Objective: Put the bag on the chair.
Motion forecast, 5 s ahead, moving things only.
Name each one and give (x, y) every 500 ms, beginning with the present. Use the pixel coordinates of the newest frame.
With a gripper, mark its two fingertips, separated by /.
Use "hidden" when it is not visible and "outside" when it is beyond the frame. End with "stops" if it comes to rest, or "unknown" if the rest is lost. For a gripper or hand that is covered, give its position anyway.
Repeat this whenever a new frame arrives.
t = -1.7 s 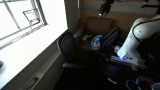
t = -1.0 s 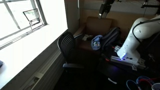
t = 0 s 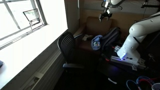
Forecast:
gripper: (107, 20)/(101, 22) (111, 18)/(105, 20) (115, 19)/(109, 21) (125, 17)/(118, 21) (124, 19)/(117, 22) (126, 24)/(120, 27) (125, 27)/(119, 29) (123, 27)/(117, 29) (120, 29)/(114, 30) (121, 28)/(115, 30) (121, 28)/(115, 30)

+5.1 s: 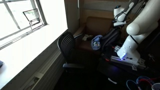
dark gray backpack: (111, 40) (111, 40) (109, 38) (107, 36) (98, 26) (96, 18) (95, 20) (98, 28) (92, 38) (86, 46) (83, 48)
light blue cloth: (96, 43) (96, 43) (96, 42) (95, 42) (93, 43) (91, 44) stops
gripper: (121, 29)/(115, 30) (119, 30)/(117, 30) (117, 30)/(117, 30) (108, 24)/(108, 24) (100, 11)/(100, 11) outside outside (97, 9)/(96, 9) (96, 30)/(95, 30) (83, 32)/(83, 32) (80, 33)/(79, 33)

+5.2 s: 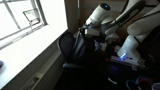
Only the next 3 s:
dark gray backpack: (84, 49) (81, 49) (79, 49) (77, 47) (76, 46) (81, 53) (84, 57)
gripper: (81, 34)/(80, 34) (78, 34)/(78, 34) (73, 36)/(73, 35) (72, 33)/(72, 33) (65, 29)/(64, 29) (65, 30)/(63, 27) (65, 30)/(63, 27)

